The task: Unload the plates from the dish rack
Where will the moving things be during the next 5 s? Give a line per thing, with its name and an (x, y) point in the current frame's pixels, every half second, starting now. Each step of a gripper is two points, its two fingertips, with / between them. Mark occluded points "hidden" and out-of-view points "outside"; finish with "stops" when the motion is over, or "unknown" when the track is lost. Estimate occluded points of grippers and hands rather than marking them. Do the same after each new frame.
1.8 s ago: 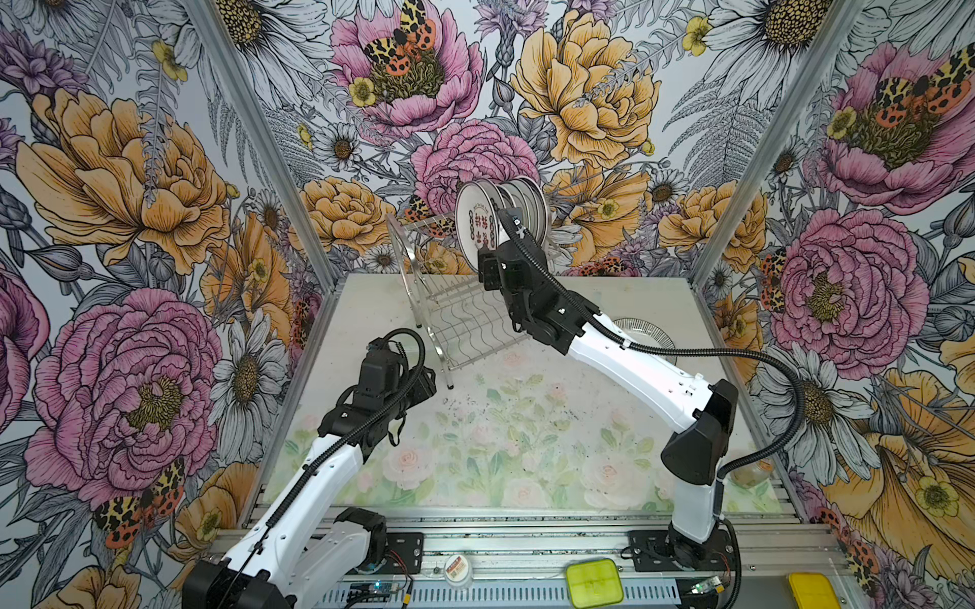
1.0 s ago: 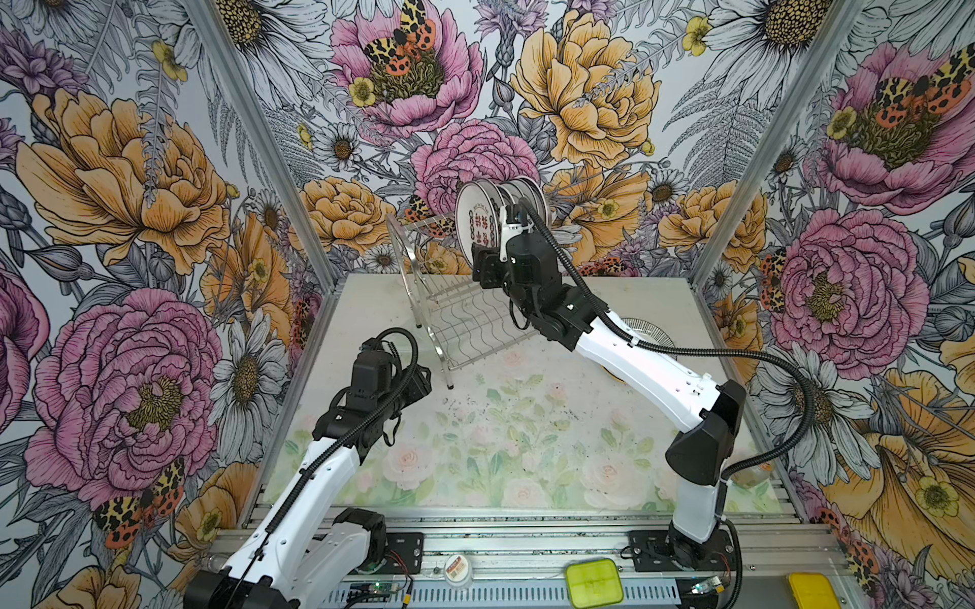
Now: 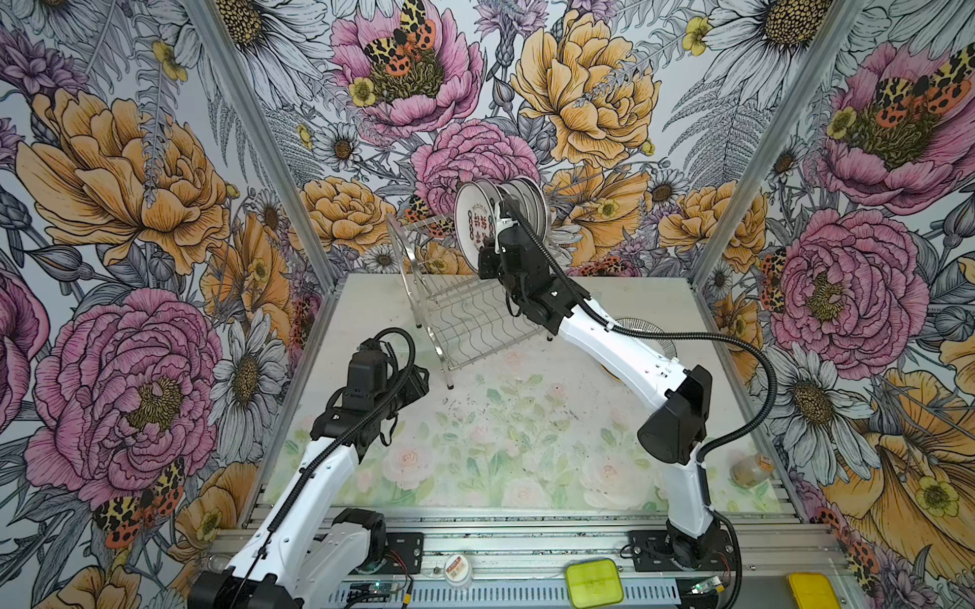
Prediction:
white plate with red characters: (480, 225) (480, 225) (477, 224) (471, 203) (496, 240) (537, 306) (559, 360) (550, 357) (549, 357) (551, 357) (553, 364)
left gripper: (428, 370)/(428, 387) (430, 368)/(430, 385) (430, 367)/(430, 384) (439, 366)/(436, 384) (464, 373)/(459, 390) (497, 384)/(490, 401) (525, 391)/(517, 406) (534, 379)/(525, 392) (527, 371)/(519, 383) stops
right gripper: (483, 244)/(495, 242) (487, 245)/(497, 244) (483, 247)/(492, 244) (490, 236)/(498, 233) (520, 270)/(526, 270) (561, 326)/(566, 330) (583, 370)/(589, 379) (573, 368)/(579, 377) (572, 367)/(579, 377) (570, 369)/(579, 382) (570, 371)/(580, 387)

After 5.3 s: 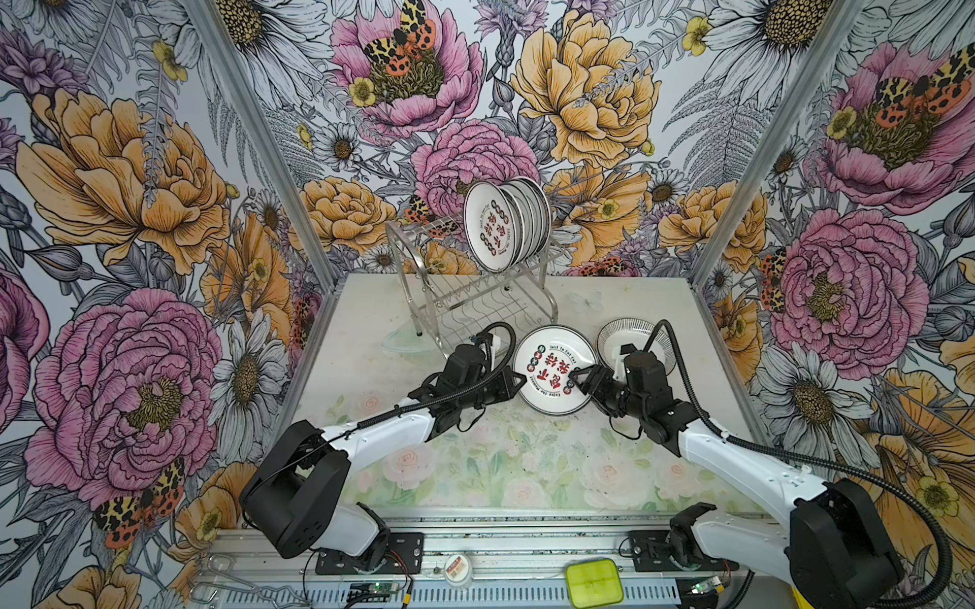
white plate with red characters: (554, 370) (539, 394) (529, 417) stops
left gripper: (527, 378)/(521, 385) (512, 400)/(506, 407) (503, 422)/(497, 426) (509, 417)/(503, 425) (489, 409)/(484, 419) (469, 401)/(465, 414) (451, 394)/(448, 410) (445, 394)/(441, 411) (439, 392)/(437, 409) stops
right gripper: (570, 373)/(582, 390) (594, 375)/(605, 391) (593, 352)/(602, 370) (567, 298)/(579, 326) (541, 273)/(553, 294) (514, 247)/(528, 263) (494, 227)/(508, 237) stops

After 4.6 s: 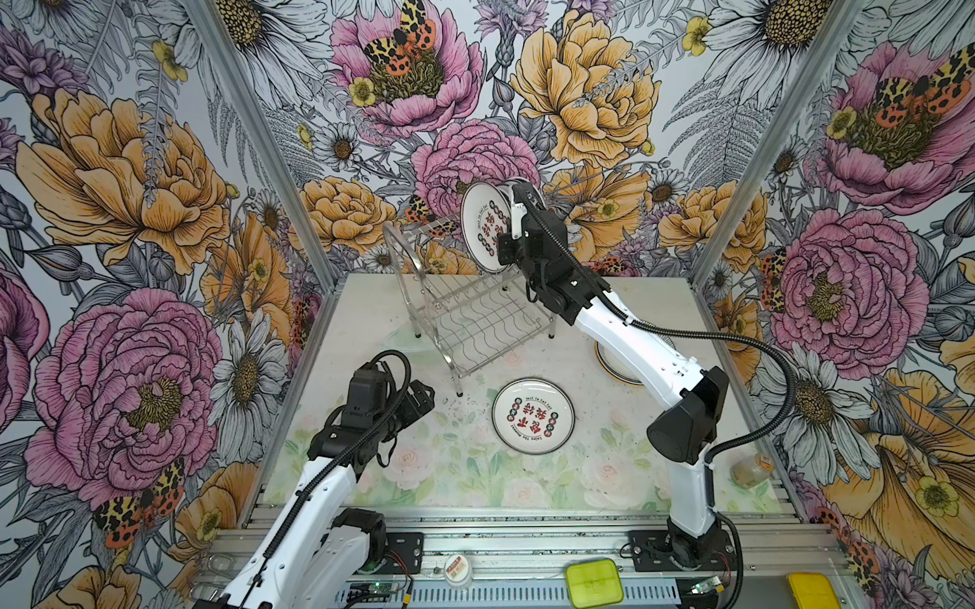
white plate with red characters: (489, 227) (487, 225) (481, 213) (492, 192) (603, 203) (616, 291) (586, 343) (564, 366) (555, 372) stops
left gripper: (434, 390)/(433, 407) (433, 390)/(433, 405) (433, 388)/(433, 404) (441, 386)/(438, 403) (467, 385)/(460, 405) (496, 385)/(488, 405) (515, 384)/(507, 402) (529, 384)/(520, 399) (531, 381)/(523, 395) (529, 379)/(521, 391) (526, 375)/(520, 384)
right gripper: (498, 234)/(507, 236) (496, 234)/(504, 234) (492, 229)/(500, 227) (507, 216)/(515, 215) (636, 216)/(642, 220) (652, 299)/(656, 306) (622, 345)/(625, 353) (598, 366)/(602, 373) (589, 374)/(594, 380) (584, 375)/(590, 382) (581, 375)/(588, 383)

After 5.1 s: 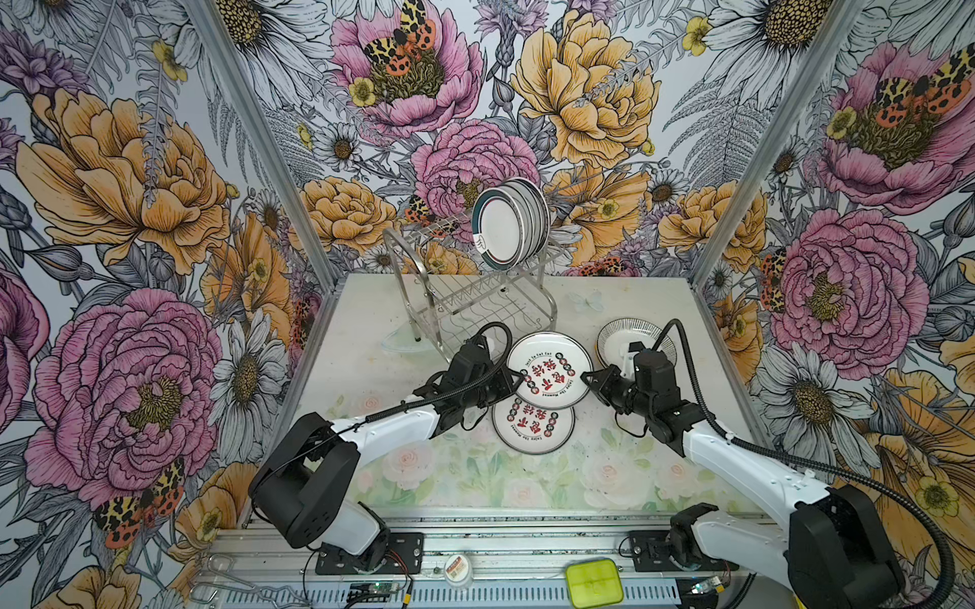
white plate with red characters: (548, 370) (550, 373) (539, 394) (528, 412) (527, 416) stops
left gripper: (526, 375)/(519, 382) (526, 376)/(519, 382) (513, 393)/(507, 400) (503, 411)/(497, 417) (505, 415)/(499, 422) (508, 414)/(502, 422) (512, 411)/(507, 425) (521, 408)/(519, 423) (497, 391)/(495, 411) (469, 380)/(467, 398) (452, 373)/(445, 393)
right gripper: (580, 375)/(588, 384) (574, 379)/(588, 394) (580, 371)/(593, 388) (591, 357)/(601, 376) (590, 356)/(600, 374) (585, 353)/(596, 372) (573, 355)/(585, 375) (562, 356)/(576, 376) (551, 303)/(565, 330) (524, 238)/(531, 268) (506, 216)/(512, 249)

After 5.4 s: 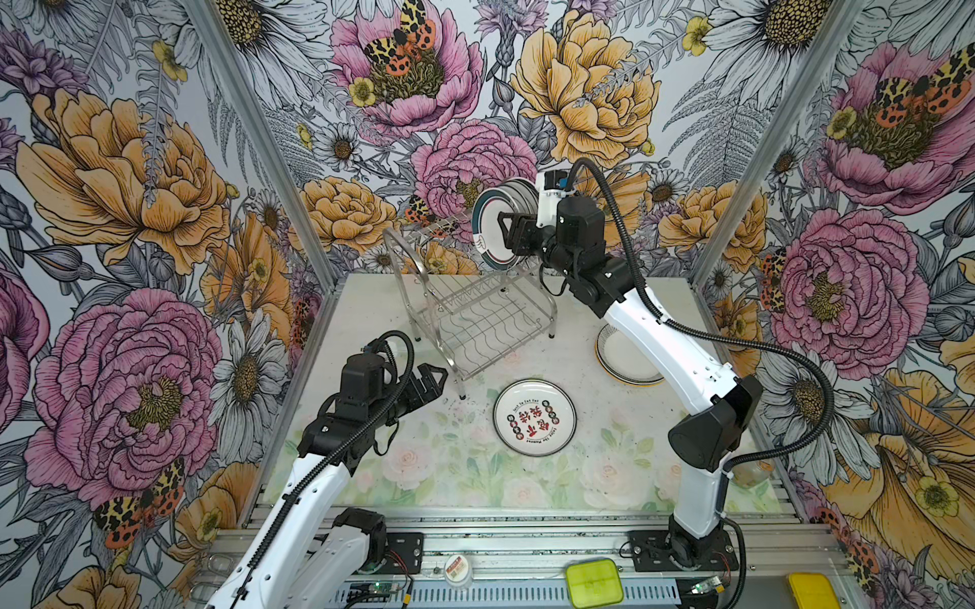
white plate with teal rim: (498, 227) (498, 227) (498, 227) (498, 227) (498, 227) (498, 227) (498, 227) (496, 229) (494, 227) (490, 214) (495, 191)
right gripper: (500, 213)/(507, 247) (497, 218)/(504, 248) (501, 213)/(509, 245) (507, 212)/(514, 244) (507, 216)/(514, 246) (509, 220)/(514, 248) (511, 225)/(514, 252) (510, 233)/(513, 253) (504, 238)/(511, 243) (497, 230)/(504, 231) (507, 219)/(515, 217)

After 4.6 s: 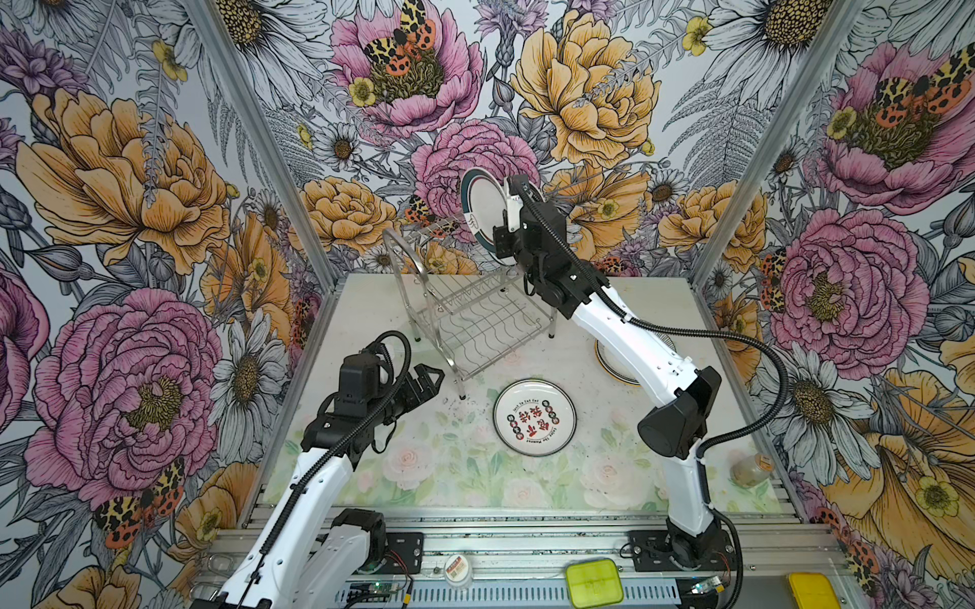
white plate with teal rim: (489, 212) (497, 186) (609, 239) (601, 324) (580, 348) (556, 357) (541, 362) (543, 356) (541, 354) (542, 356) (546, 365)
left gripper: (445, 373)/(437, 391) (451, 376)/(442, 396) (475, 390)/(466, 410) (501, 387)/(492, 406) (514, 383)/(504, 400) (524, 379)/(514, 394) (531, 375)/(521, 387) (524, 370)/(517, 381) stops
right gripper: (495, 228)/(503, 228) (510, 216)/(518, 215) (612, 282)/(620, 280) (618, 339)/(623, 344) (600, 356)/(605, 363) (576, 364)/(583, 372) (561, 367)/(568, 376) (565, 363)/(571, 373) (563, 361)/(570, 372) (561, 367)/(571, 381) (556, 373)/(570, 390)

